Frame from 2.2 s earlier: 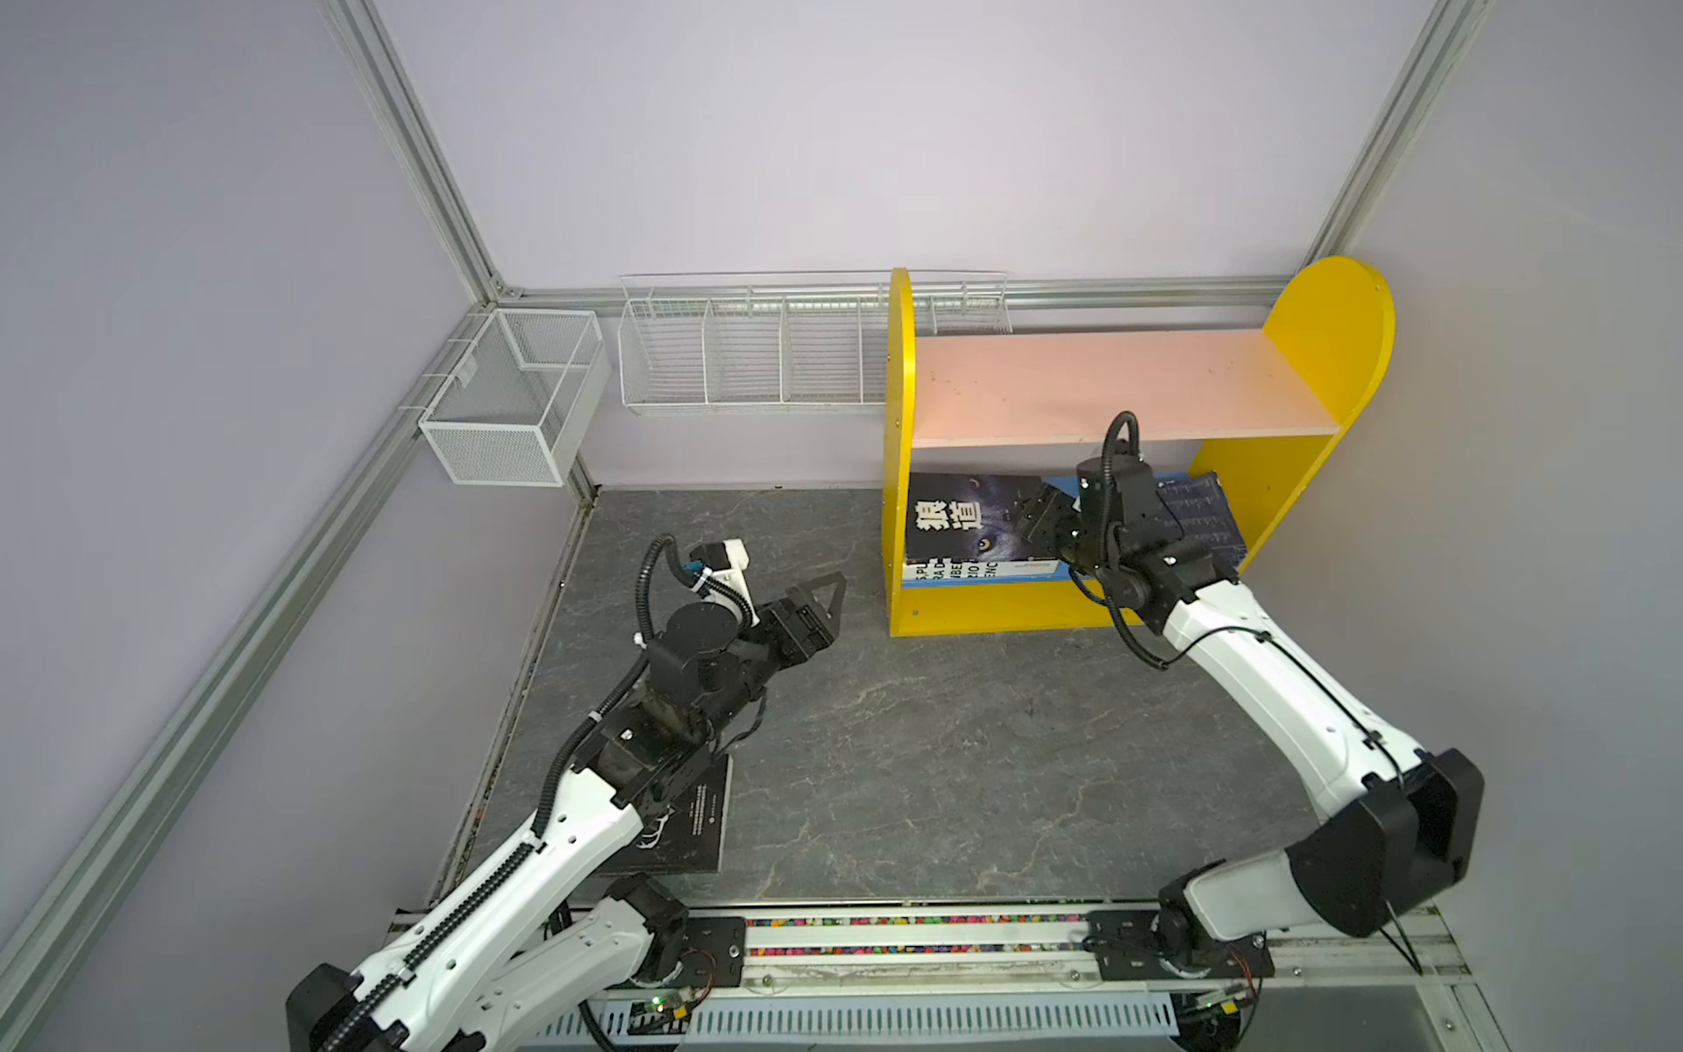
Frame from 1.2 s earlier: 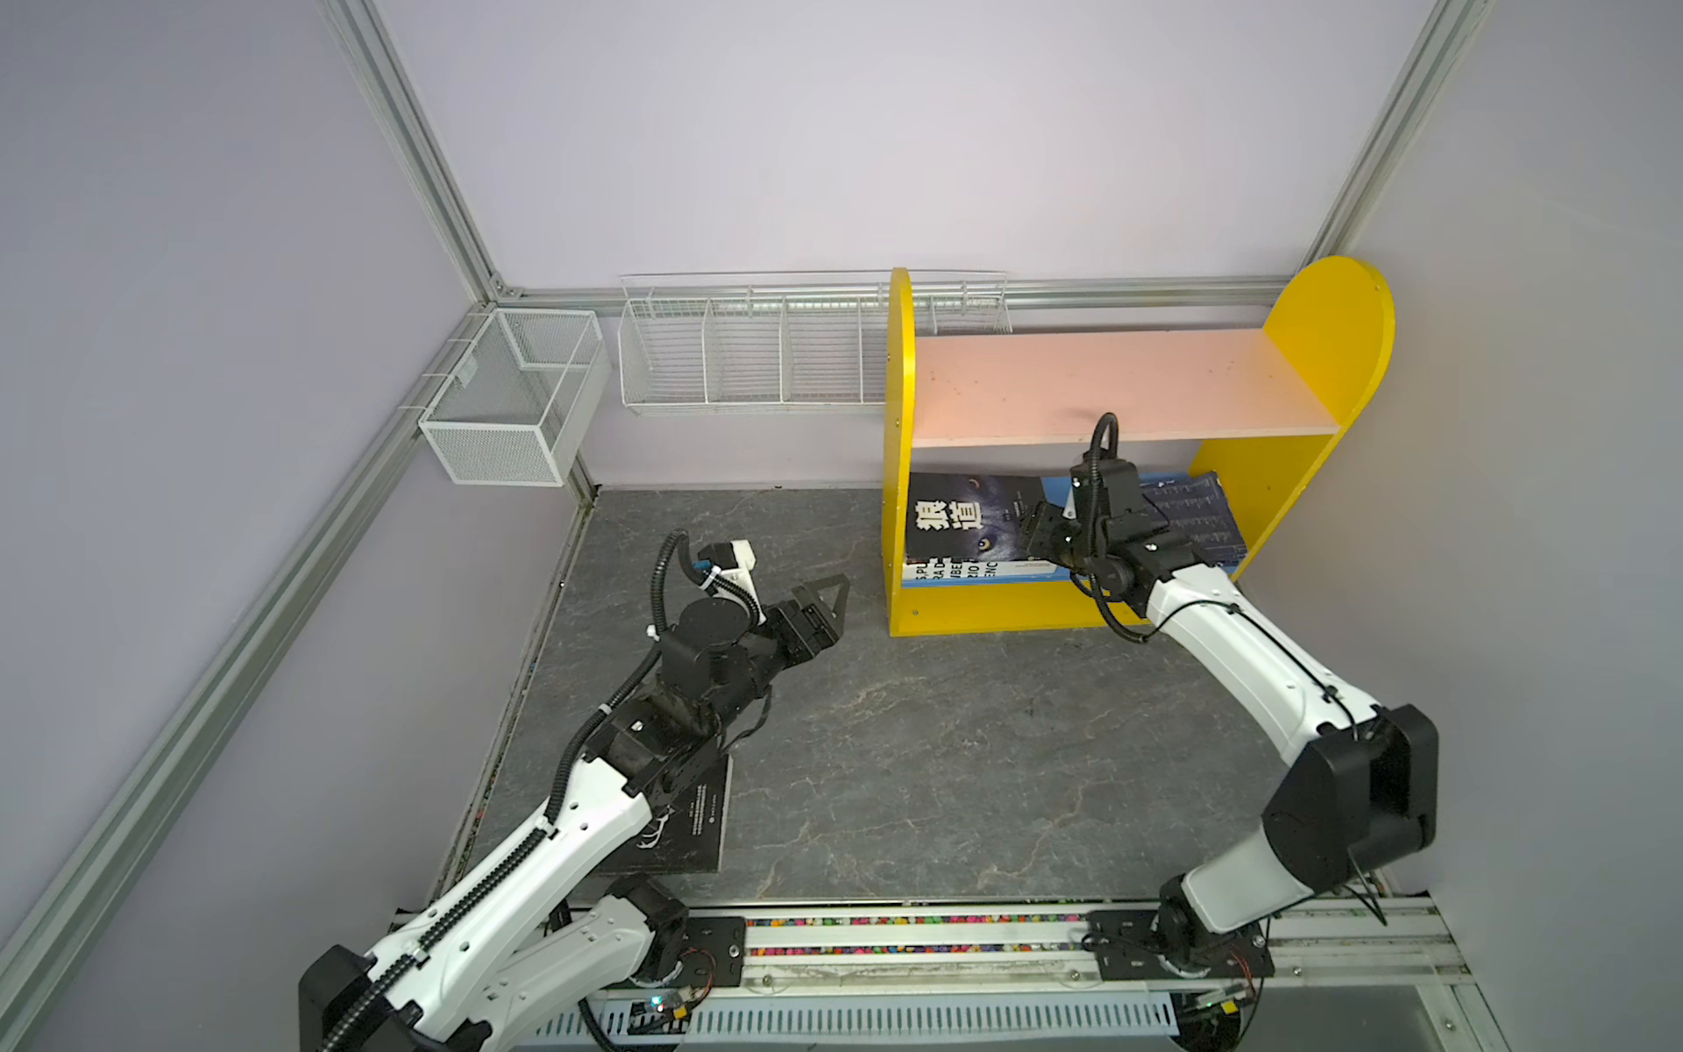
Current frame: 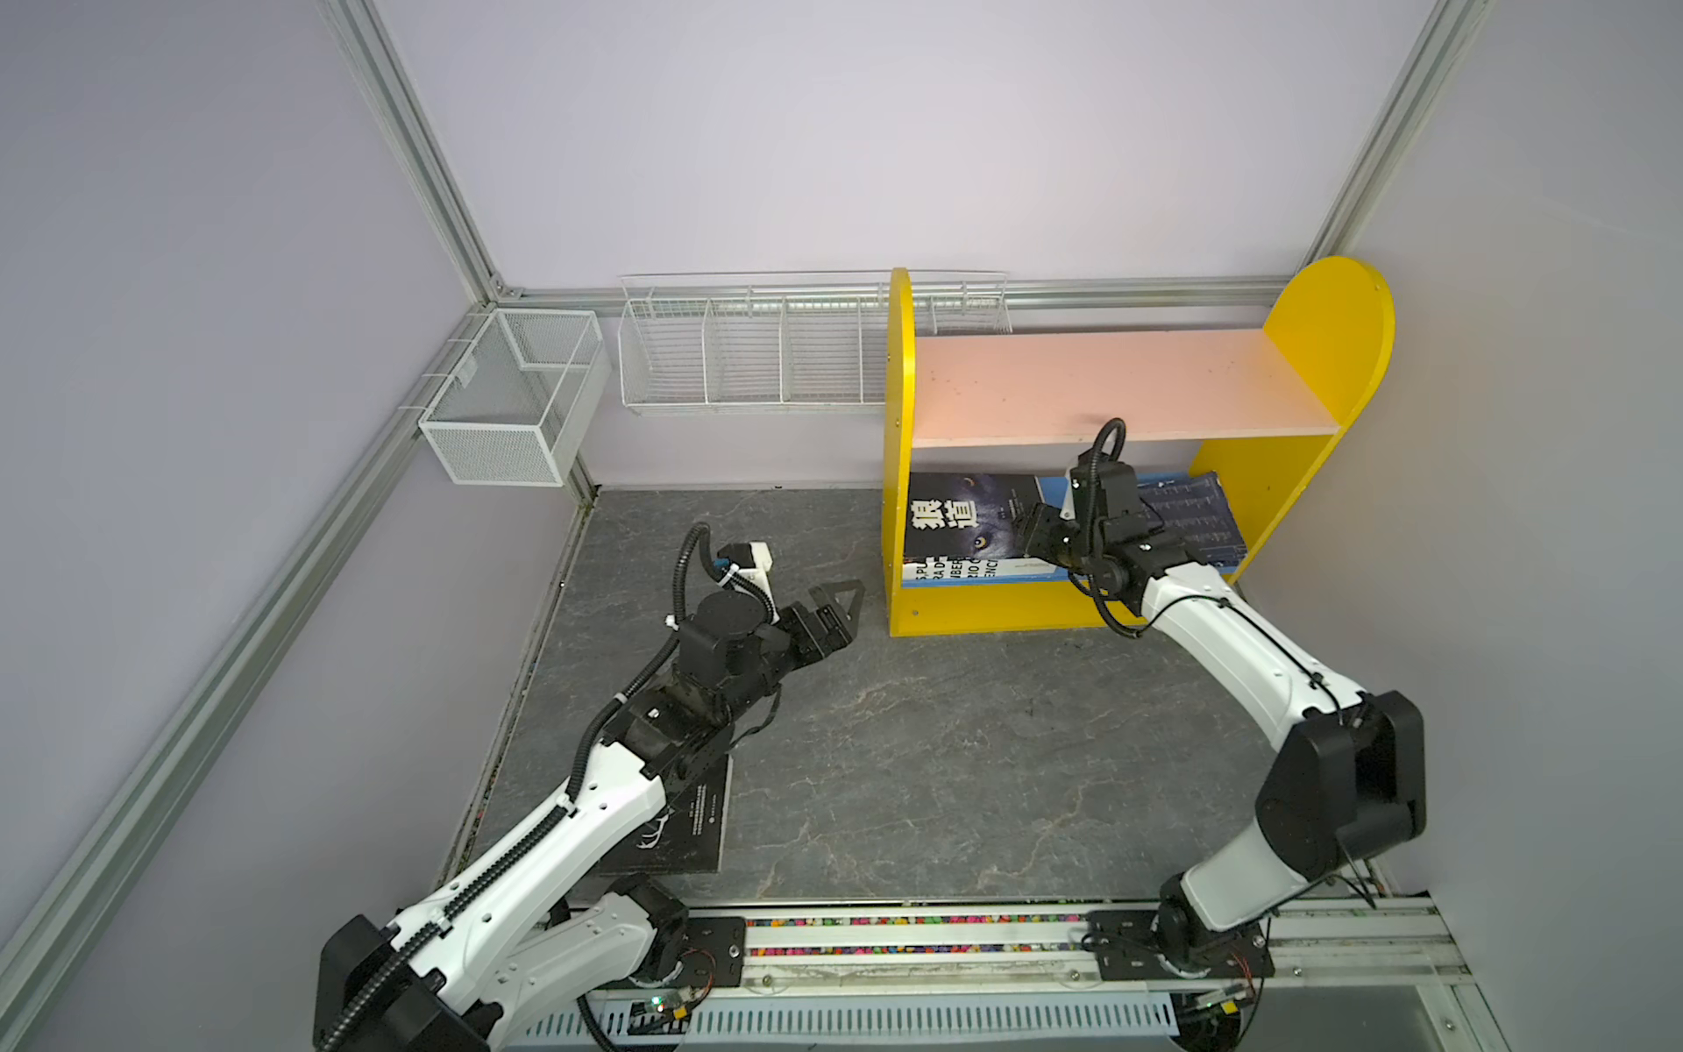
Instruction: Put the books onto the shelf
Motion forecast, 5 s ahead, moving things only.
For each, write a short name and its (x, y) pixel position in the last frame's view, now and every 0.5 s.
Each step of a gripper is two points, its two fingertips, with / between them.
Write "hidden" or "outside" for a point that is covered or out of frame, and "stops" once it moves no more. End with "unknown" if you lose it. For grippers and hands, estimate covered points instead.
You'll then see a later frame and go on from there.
black book with antler cover: (647, 813) (647, 813) (647, 813) (650, 811) (658, 806) (705, 785) (786, 751) (803, 745) stops
left gripper: (863, 581)/(855, 626) (831, 589)/(828, 629) (677, 686)/(679, 722) (584, 752)/(587, 786) (584, 772)/(582, 806) (630, 768)/(628, 803) (714, 753)/(716, 783) (733, 751)/(736, 779) stops
right gripper: (1020, 505)/(1015, 537) (1018, 508)/(1012, 539) (980, 593)/(976, 623) (912, 675)/(910, 703) (801, 750)/(798, 777) (784, 750)/(785, 779) (852, 710)/(858, 741) (862, 700)/(871, 731) (859, 697)/(868, 727) stops

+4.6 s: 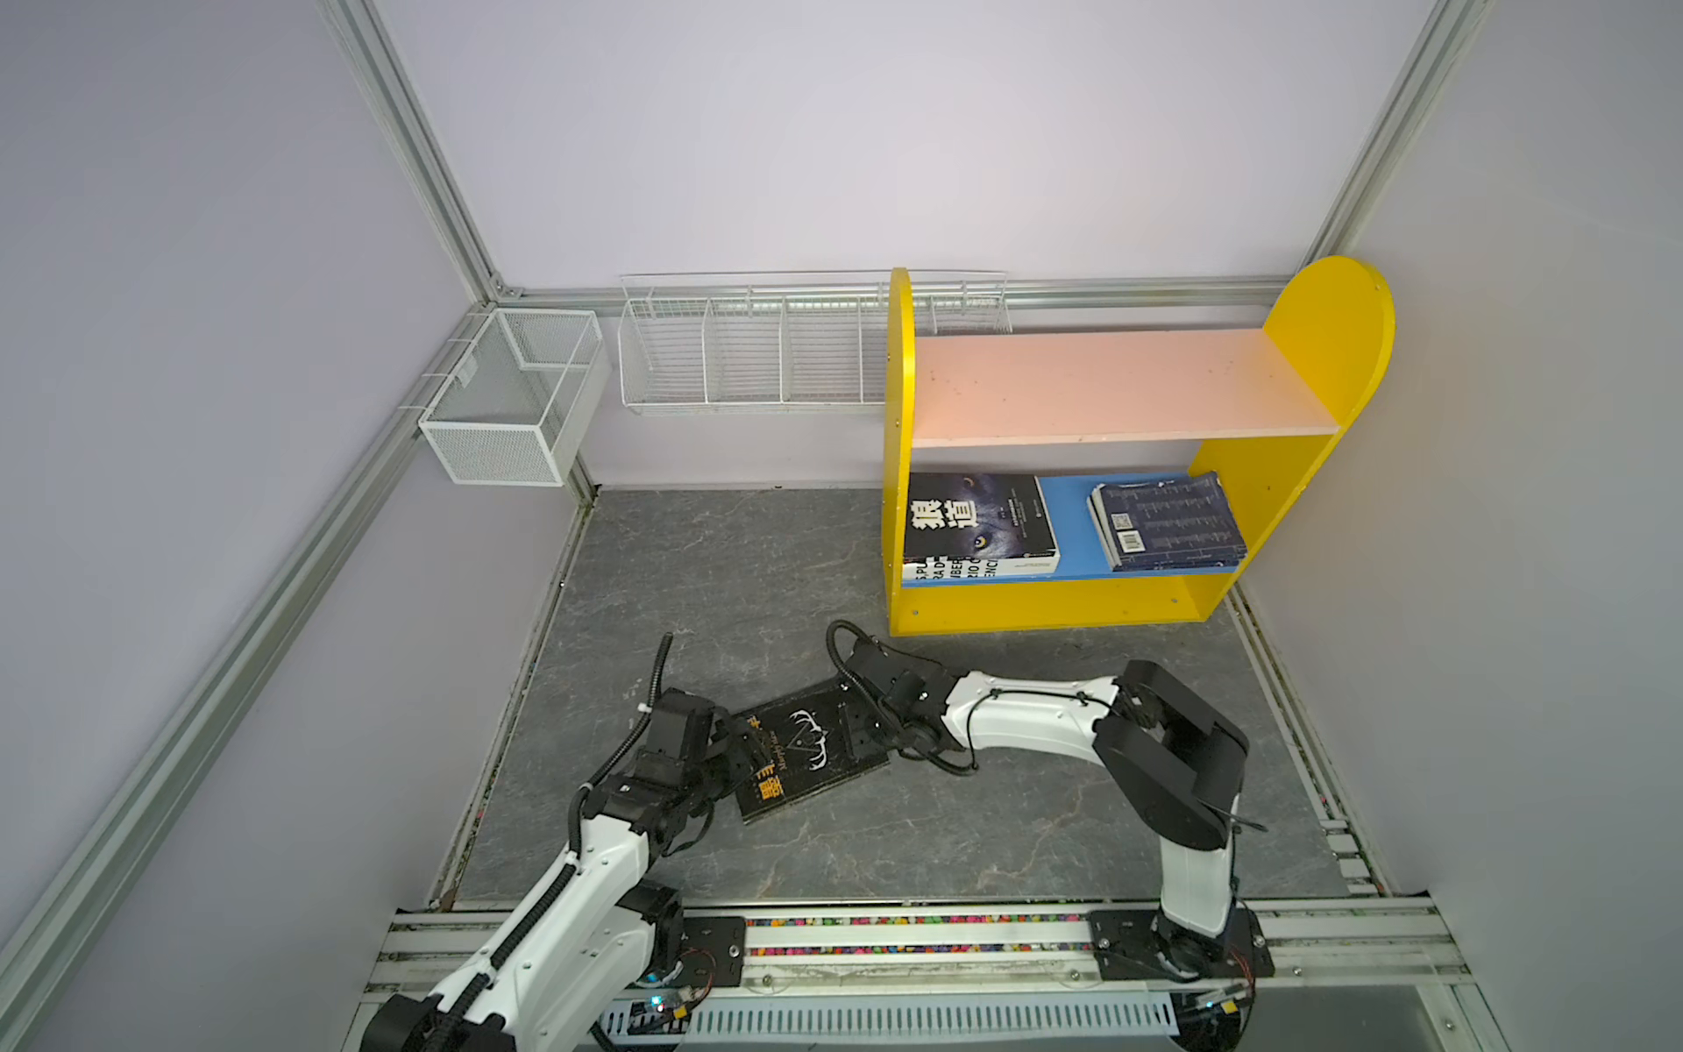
black book with antler cover: (805, 747) (809, 740) (815, 730) (822, 707) (823, 686) (829, 692) (837, 717) (863, 725) (967, 685) (1089, 632) (1102, 608)
left gripper: (739, 755)/(744, 781) (740, 752)/(747, 775) (743, 747)/(752, 768) (754, 723)/(763, 745) (764, 696)/(771, 720) (773, 707)/(778, 729) (777, 734)/(784, 754) (788, 725)/(794, 743) (845, 675)/(841, 698) (927, 625)/(913, 653) (999, 605)/(997, 631)
right gripper: (855, 694)/(865, 723) (861, 687)/(873, 713) (868, 679)/(881, 704) (885, 677)/(895, 702) (893, 686)/(896, 709) (871, 712)/(870, 736) (871, 721)/(874, 747) (898, 714)/(904, 739) (1001, 679)/(1003, 705) (1118, 639)/(1115, 667) (1133, 623)/(1128, 650)

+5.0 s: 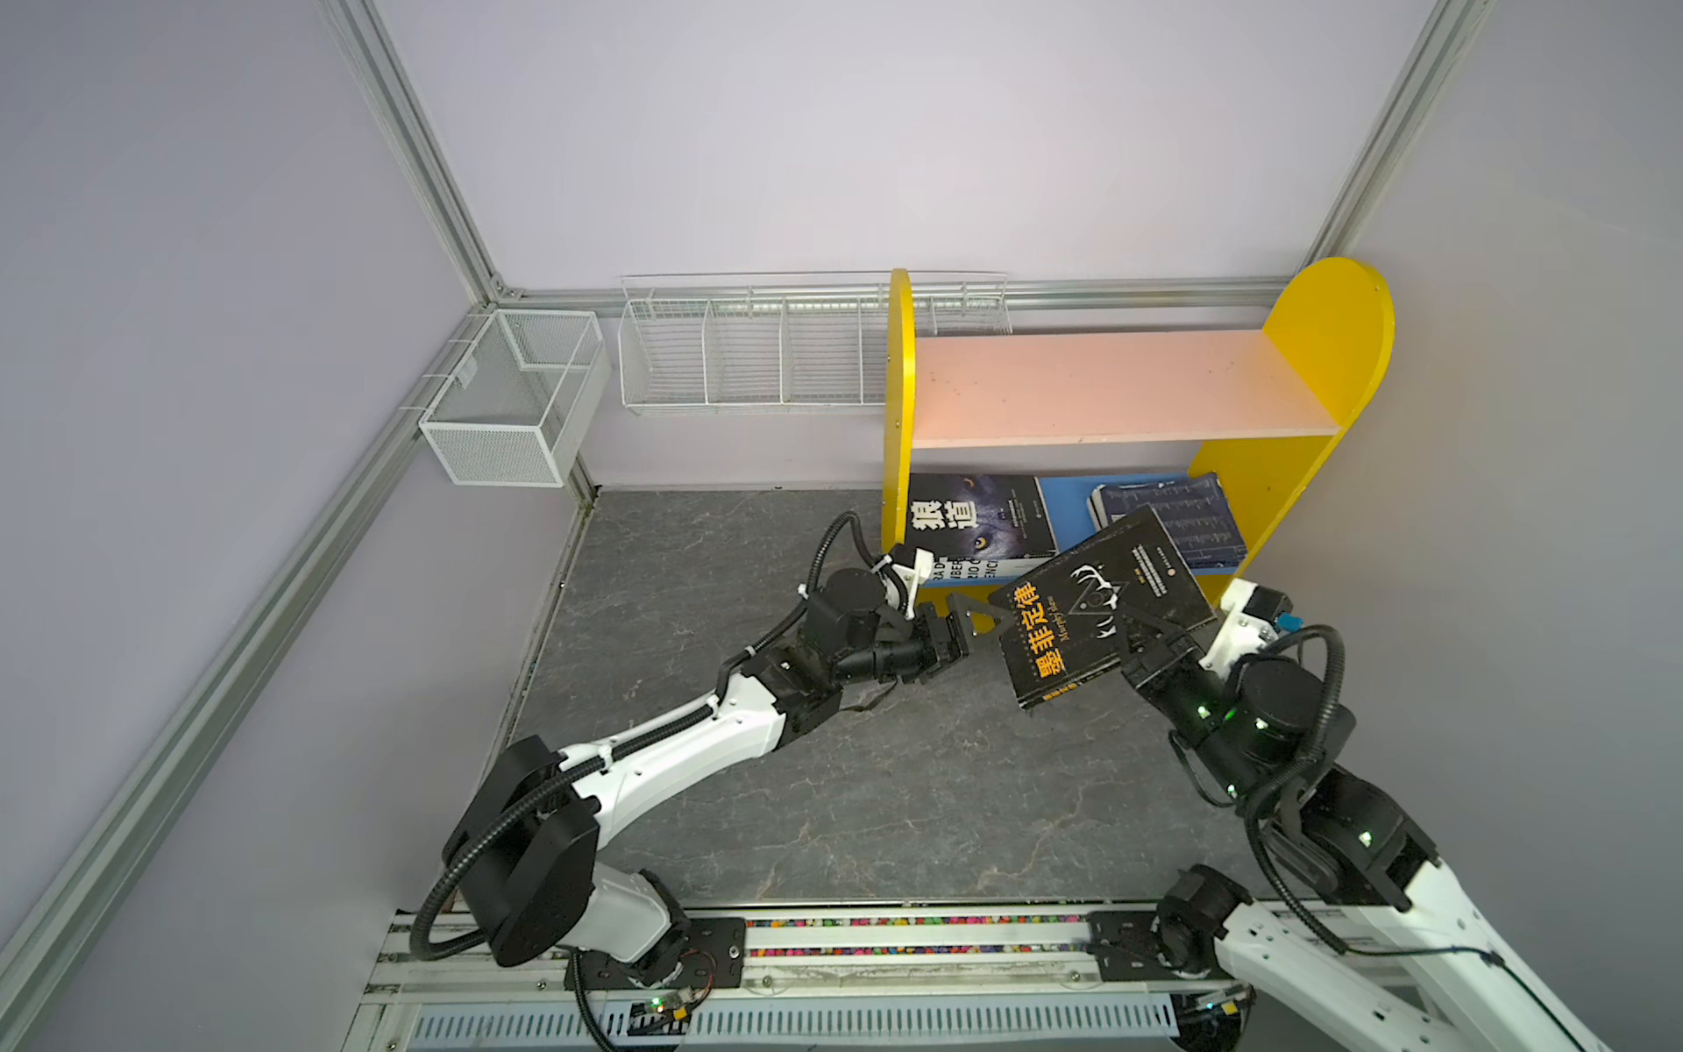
black book with antler cover: (1102, 608) (1091, 586) (1073, 588) (1054, 589) (1049, 590) (1052, 592) (1052, 584) (1052, 533) (1038, 499) (1002, 493) (986, 496)
left gripper: (999, 605)/(997, 631) (1036, 602)/(1028, 626) (1022, 602)/(1015, 623) (1008, 602)/(1002, 619) (1001, 601)/(996, 617) (996, 596)/(991, 613) (970, 581)/(964, 603) (901, 566)/(894, 593) (862, 562)/(853, 591) stops
right gripper: (1133, 623)/(1128, 650) (1120, 600)/(1115, 626) (1115, 597)/(1115, 623) (1109, 595)/(1115, 619) (1115, 599)/(1124, 623) (1124, 605)/(1135, 629) (1120, 595)/(1132, 618) (1117, 544)/(1126, 565) (1099, 509)/(1107, 530) (1060, 497)/(1068, 520) (1039, 499)/(1049, 522)

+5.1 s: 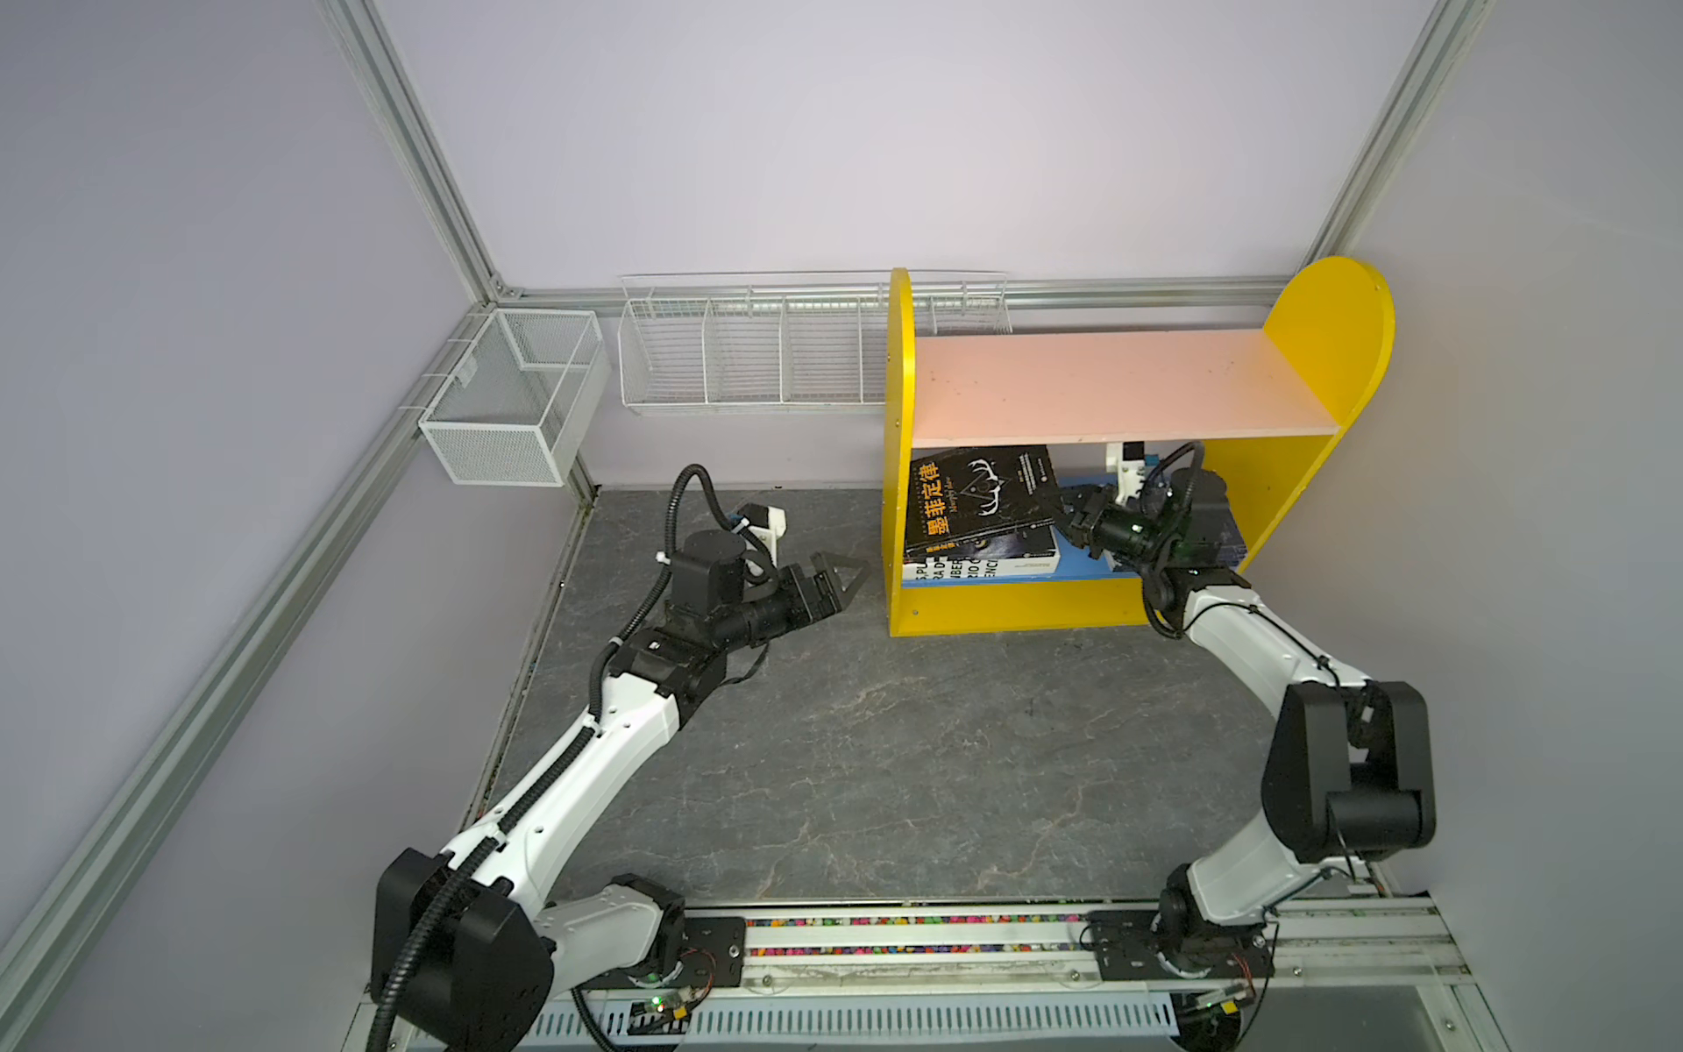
left gripper: (865, 565)/(855, 597) (867, 565)/(856, 598) (869, 565)/(856, 599) (870, 565)/(857, 600) (863, 573)/(852, 602) (863, 573)/(852, 602) (863, 573)/(852, 602) (862, 573)/(851, 602) (857, 573)/(844, 608) (759, 590)/(721, 604) (668, 621)/(602, 647)
right gripper: (1036, 500)/(1047, 523) (1031, 502)/(1040, 525) (1026, 505)/(1033, 527) (1020, 508)/(1026, 529) (1060, 492)/(1060, 521) (1058, 492)/(1058, 519) (1054, 492)/(1055, 519) (1043, 494)/(1046, 521) (1060, 500)/(1060, 529) (1112, 595)/(1106, 629) (1154, 668)/(1141, 702)

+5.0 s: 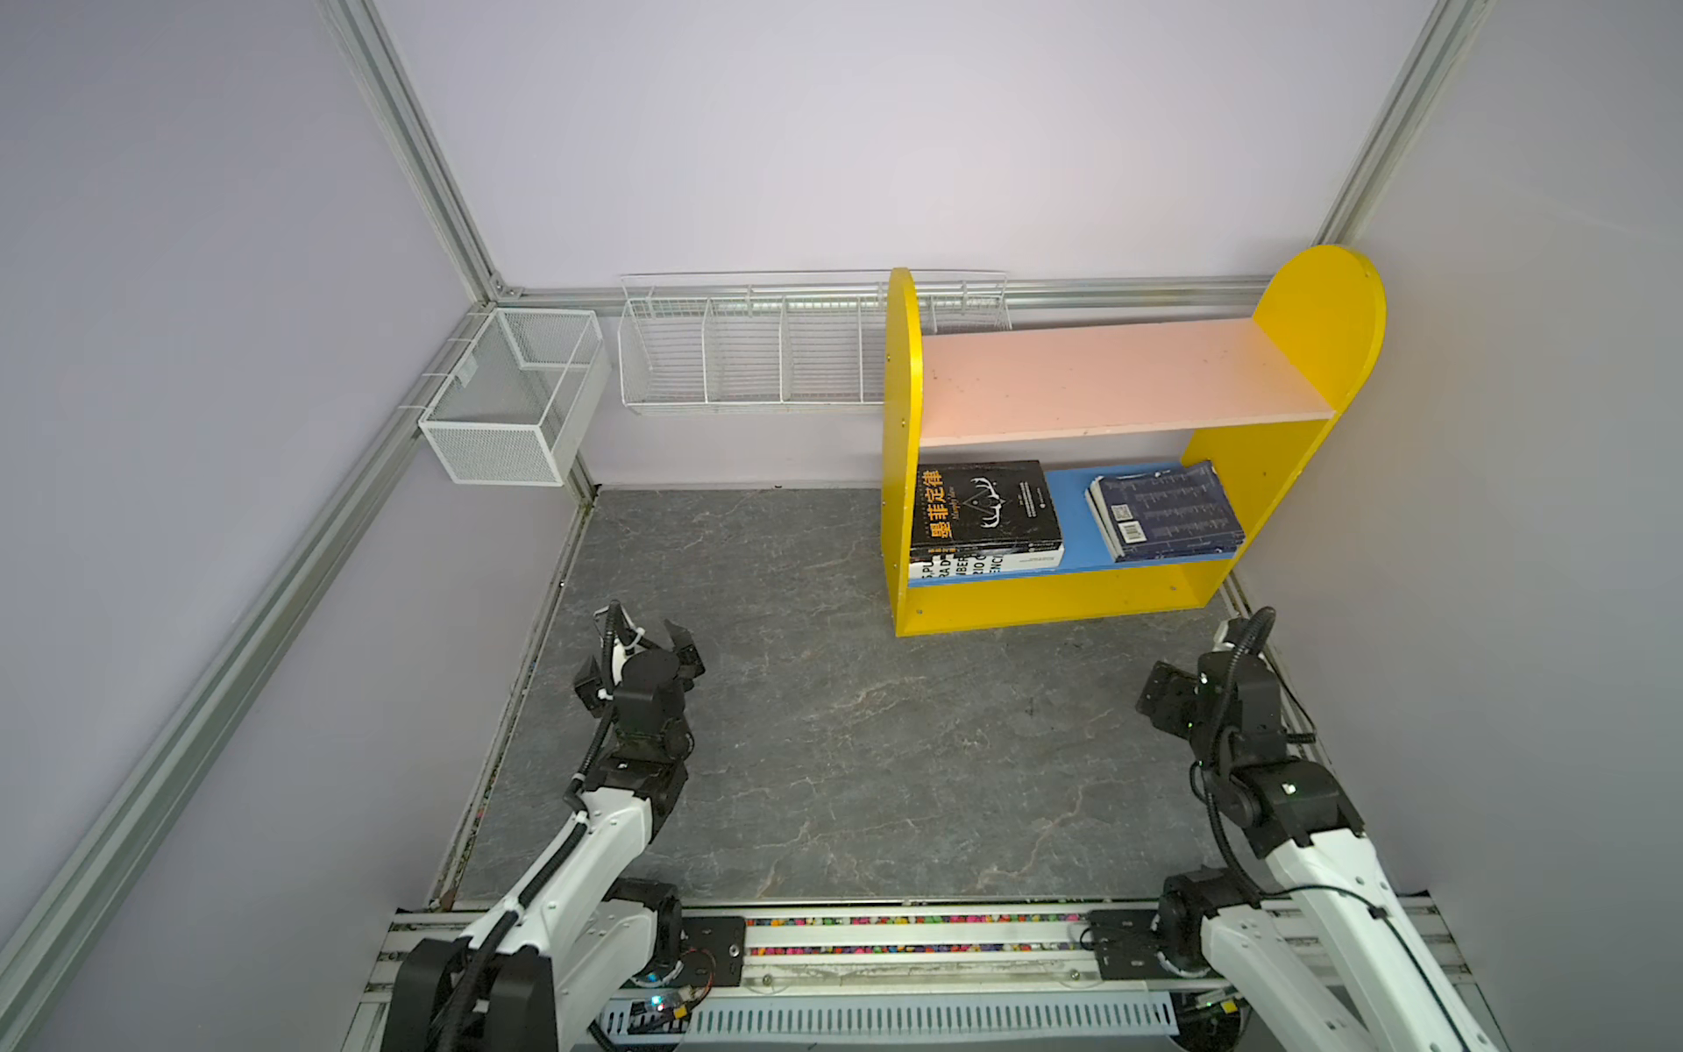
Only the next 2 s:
right gripper: (1154, 668)/(1141, 702) (1133, 665)/(1120, 700) (1117, 648)/(1110, 679) (1102, 634)/(1100, 663) (1100, 634)/(1097, 663)

